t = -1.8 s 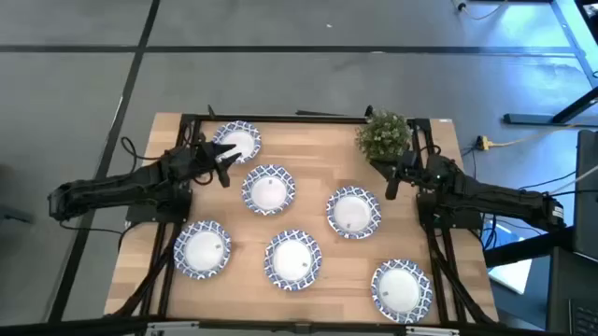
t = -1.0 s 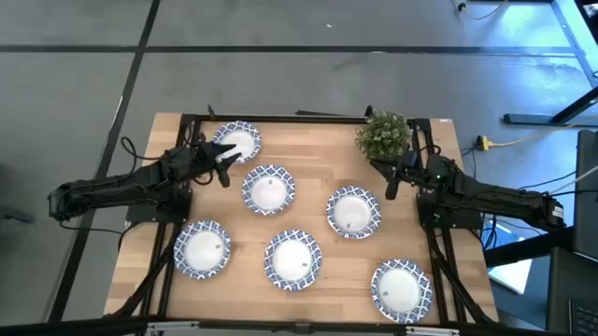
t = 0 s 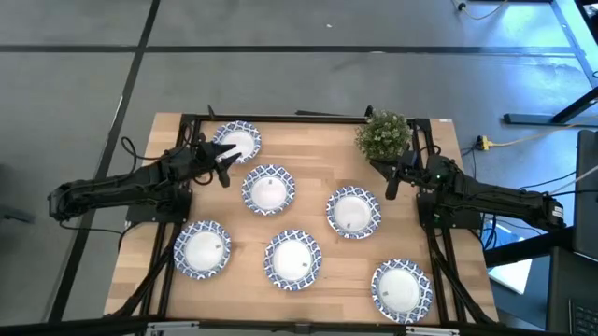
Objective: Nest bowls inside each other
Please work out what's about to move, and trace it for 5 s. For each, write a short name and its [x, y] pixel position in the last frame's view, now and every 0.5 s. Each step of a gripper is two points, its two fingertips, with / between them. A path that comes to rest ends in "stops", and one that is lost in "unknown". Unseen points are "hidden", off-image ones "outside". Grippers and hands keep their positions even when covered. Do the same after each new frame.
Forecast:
robot's right gripper: [370, 162]/[371, 160] [370, 162]/[371, 159] [371, 160]/[372, 157] [375, 151]/[376, 149] [371, 161]/[372, 159] [374, 156]/[375, 154] [371, 163]/[373, 157] [370, 175]/[370, 162] [368, 181]/[371, 169] [385, 185]/[391, 173] [377, 197]/[387, 186]

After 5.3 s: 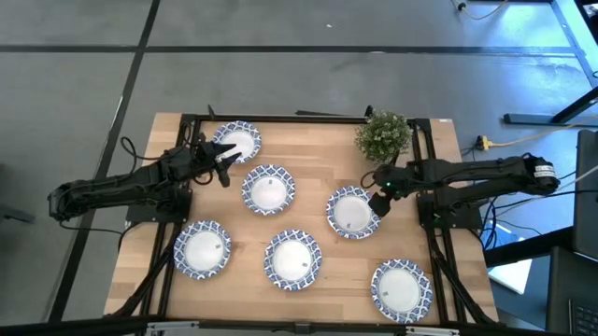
blue and white patterned bowl: [353, 212] [353, 212] [350, 212] [347, 213] [343, 210] [338, 199] [320, 195] [290, 188] [272, 189] [267, 189] [268, 186]
robot's right gripper: [371, 203]/[380, 192] [369, 208]/[378, 197] [369, 206]/[375, 200] [365, 203]/[367, 201] [349, 189]/[350, 186] [347, 180]/[347, 180] [324, 174]/[324, 174] [290, 164]/[290, 164] [274, 167]/[274, 167] [268, 166]/[268, 165] [268, 166]/[268, 164]

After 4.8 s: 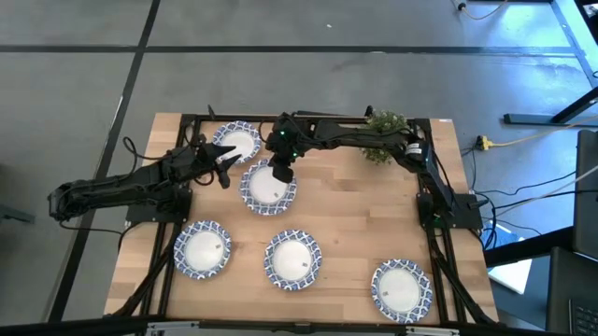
robot's right gripper: [269, 166]/[269, 165] [267, 167]/[268, 163] [267, 167]/[269, 158] [276, 166]/[277, 156] [293, 184]/[291, 174] [323, 191]/[323, 180] [359, 215]/[360, 205] [388, 248]/[387, 238] [402, 259]/[402, 250] [404, 265]/[404, 252] [399, 271]/[399, 256]

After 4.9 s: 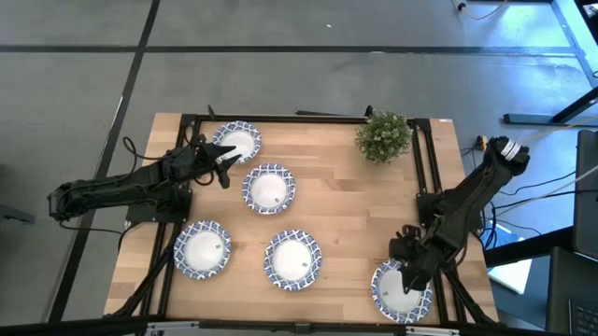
blue and white patterned bowl: [402, 291] [400, 291] [397, 289] [388, 280] [365, 255] [333, 219] [299, 195] [278, 188] [269, 188] stops
robot's right gripper: [399, 271]/[399, 256] [399, 269]/[399, 257] [399, 263]/[399, 263] [394, 259]/[394, 258] [368, 236]/[368, 236] [344, 201]/[344, 201] [307, 168]/[307, 168] [283, 169]/[283, 169] [276, 165]/[276, 165] [276, 170]/[276, 170] [277, 172]/[277, 170]

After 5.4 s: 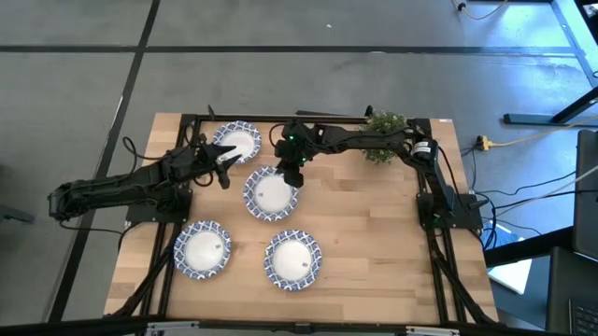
robot's right gripper: [277, 173]/[277, 169] [276, 173]/[276, 167] [280, 179]/[280, 174] [296, 204]/[295, 198] [305, 217]/[305, 212] [311, 228]/[311, 222] [310, 227]/[310, 221] [309, 227]/[310, 221] [310, 230]/[311, 224] [310, 237]/[311, 225] [304, 235]/[307, 221]

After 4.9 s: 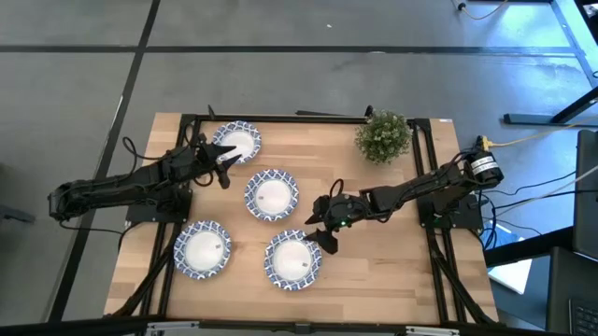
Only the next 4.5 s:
blue and white patterned bowl: [292, 259] [292, 259] [292, 259] [294, 259] [293, 258] [290, 255] [287, 253] [280, 229] [273, 200] [272, 193]
robot's right gripper: [304, 240]/[305, 225] [307, 236]/[310, 221] [311, 242]/[315, 229] [311, 244]/[315, 232] [312, 243]/[314, 237] [313, 240]/[313, 239] [303, 234]/[303, 234] [291, 186]/[291, 186] [287, 172]/[287, 172] [288, 174]/[288, 174]

